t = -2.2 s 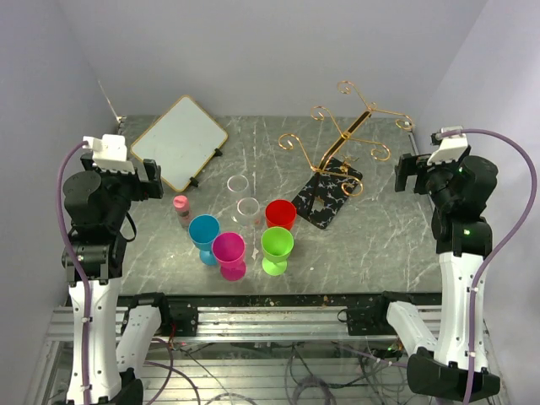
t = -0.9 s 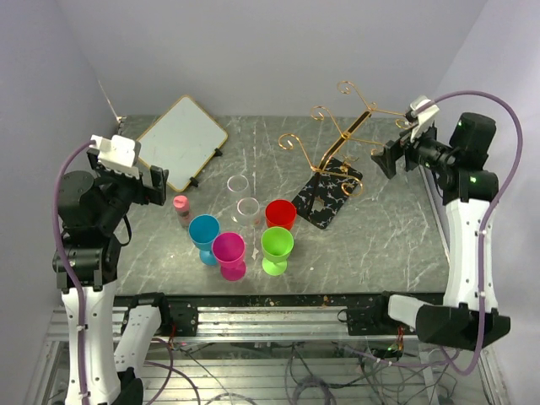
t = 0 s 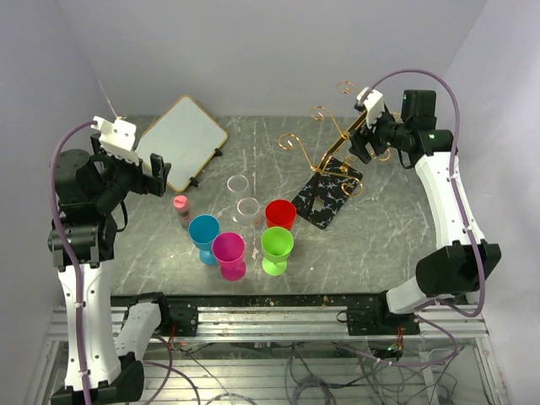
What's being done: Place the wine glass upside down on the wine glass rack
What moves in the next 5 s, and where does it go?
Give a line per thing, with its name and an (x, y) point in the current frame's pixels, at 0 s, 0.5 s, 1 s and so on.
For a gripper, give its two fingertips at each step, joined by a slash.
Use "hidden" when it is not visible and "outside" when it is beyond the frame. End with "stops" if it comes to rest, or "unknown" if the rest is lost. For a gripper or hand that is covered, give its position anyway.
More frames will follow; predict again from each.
gold wine glass rack with black marble base: (337, 165) (337, 165) (340, 163) (343, 160) (338, 156) (328, 153) (321, 153) stops
robot's left gripper: (135, 151)/(170, 163) (136, 149)/(170, 161) (139, 148)/(172, 159) (142, 147)/(174, 158) (142, 146)/(174, 158) (143, 147)/(175, 159) (144, 148)/(176, 160) (150, 153)/(180, 166) (155, 163)/(181, 180) (194, 193)/(207, 215) (194, 207)/(203, 224)
robot's right gripper: (350, 150)/(367, 130) (347, 145)/(356, 136) (349, 143)/(353, 139) (352, 138)/(353, 138) (341, 133)/(342, 133) (328, 130)/(329, 130) (322, 130)/(323, 130) (313, 134)/(324, 130) (325, 130)/(347, 117) (339, 140)/(363, 122) (339, 149)/(362, 130)

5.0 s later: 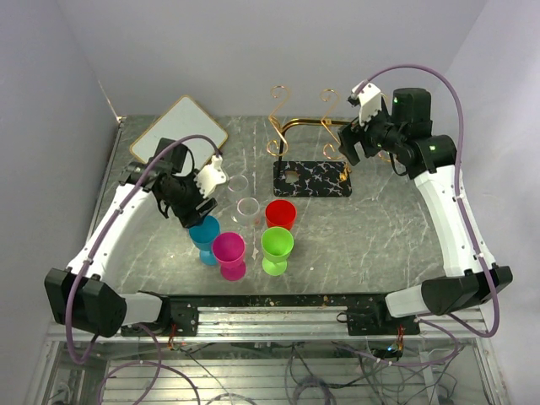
blue plastic wine glass: (206, 238) (204, 237) (194, 227) (186, 180) (228, 124) (242, 114) (255, 111) (269, 107) (327, 82) (362, 67) (367, 72)
robot's left gripper: (194, 205)/(203, 224) (200, 219)/(201, 220) (191, 209)/(191, 209) (177, 164)/(177, 164) (209, 110)/(209, 110) (220, 101)/(220, 101) (222, 105)/(222, 105) (211, 99)/(228, 118) (176, 99)/(207, 128) (175, 116)/(204, 145) (176, 116)/(204, 145)
robot's right gripper: (340, 149)/(363, 130) (336, 151)/(358, 132) (336, 151)/(357, 132) (334, 148)/(354, 125) (305, 127)/(322, 106) (275, 124)/(285, 112) (273, 117)/(274, 116) (288, 110)/(289, 110) (360, 88)/(361, 87) (404, 69)/(406, 69) (407, 69)/(408, 69)

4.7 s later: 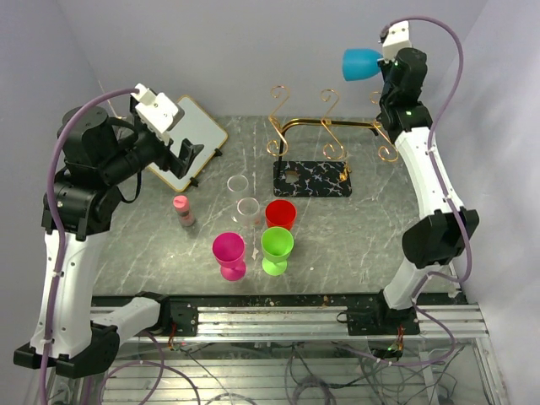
blue plastic wine glass: (371, 63) (364, 76) (359, 93) (358, 104) (362, 109) (369, 112) (373, 109) (371, 108) (366, 111) (362, 114) (363, 120)
robot's right gripper: (408, 67)/(409, 67) (402, 69)/(403, 68) (382, 85)/(383, 84) (382, 91)/(383, 90) (386, 96)/(387, 95) (394, 96)/(395, 95) (399, 93)/(400, 92) (395, 86)/(396, 85) (387, 90)/(387, 89) (380, 94)/(382, 92) (374, 97)/(376, 94)

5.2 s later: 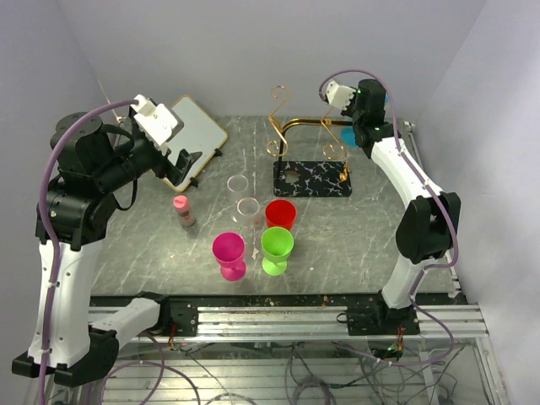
pink plastic wine glass: (229, 255) (229, 255) (229, 255) (229, 255) (229, 255) (226, 253) (203, 228) (208, 186) (228, 133) (239, 114) (244, 116)
robot's left gripper: (174, 121)/(202, 152) (175, 123)/(202, 154) (179, 132)/(204, 161) (205, 177)/(218, 201) (222, 219)/(228, 239) (226, 236)/(227, 237) (199, 218)/(199, 218) (181, 170)/(181, 170) (204, 112)/(204, 112) (216, 100)/(216, 100) (221, 105)/(221, 105)
robot's right gripper: (373, 99)/(374, 96) (370, 105)/(372, 101) (362, 108)/(368, 99) (373, 98)/(383, 88) (373, 119)/(393, 106) (368, 130)/(388, 117) (364, 137)/(388, 121) (351, 136)/(376, 118) (320, 132)/(333, 115) (276, 138)/(284, 126) (273, 123)/(275, 120)

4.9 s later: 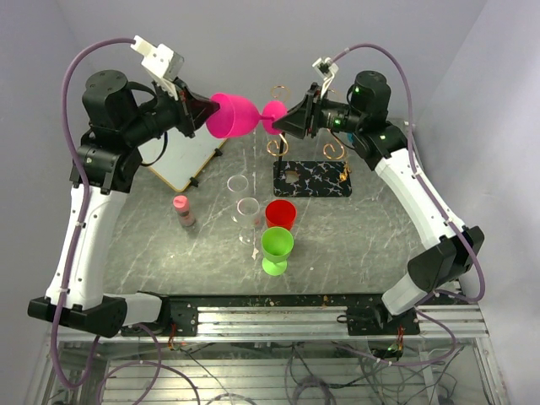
pink plastic wine glass: (243, 116) (250, 116) (298, 106) (345, 131) (366, 166) (369, 169) (367, 161) (367, 156) (370, 158) (374, 161) (378, 166)
robot's left gripper: (220, 105)/(220, 105) (221, 106)/(226, 110) (207, 106)/(229, 125) (191, 113)/(218, 134) stops
robot's right gripper: (272, 124)/(276, 120) (279, 112)/(280, 112) (329, 99)/(330, 99) (382, 108)/(383, 106) (396, 143)/(397, 141) (392, 145)/(393, 144) (390, 135)/(391, 134) (392, 134)/(393, 133) (395, 135)/(396, 134) (403, 139)/(404, 138) (406, 143)/(407, 142)

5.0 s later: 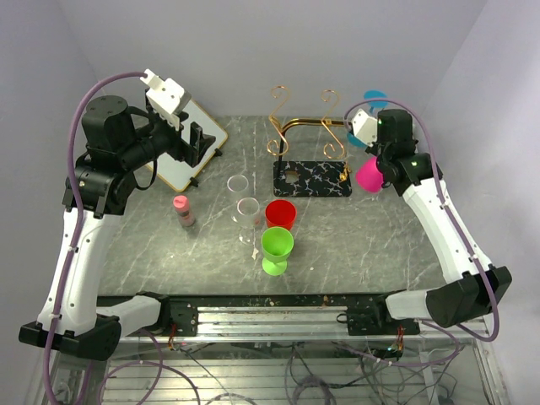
pink plastic wine glass: (378, 166) (379, 172) (376, 175) (371, 176) (370, 176) (370, 175) (373, 174) stops
robot's left gripper: (189, 115)/(215, 137) (190, 116)/(216, 138) (191, 116)/(216, 138) (191, 116)/(216, 138) (191, 116)/(216, 138) (191, 116)/(216, 138) (191, 116)/(216, 138) (191, 116)/(216, 139) (193, 121)/(217, 143) (200, 138)/(223, 159) (242, 182)/(249, 207)
robot's right gripper: (406, 144)/(407, 142) (406, 150)/(407, 149) (400, 155)/(401, 154) (392, 153)/(393, 152) (390, 155)/(391, 153) (385, 159)/(387, 155) (382, 161)/(385, 156) (379, 165)/(385, 154) (370, 167)/(382, 146) (364, 162)/(381, 135) (364, 159)/(383, 133)

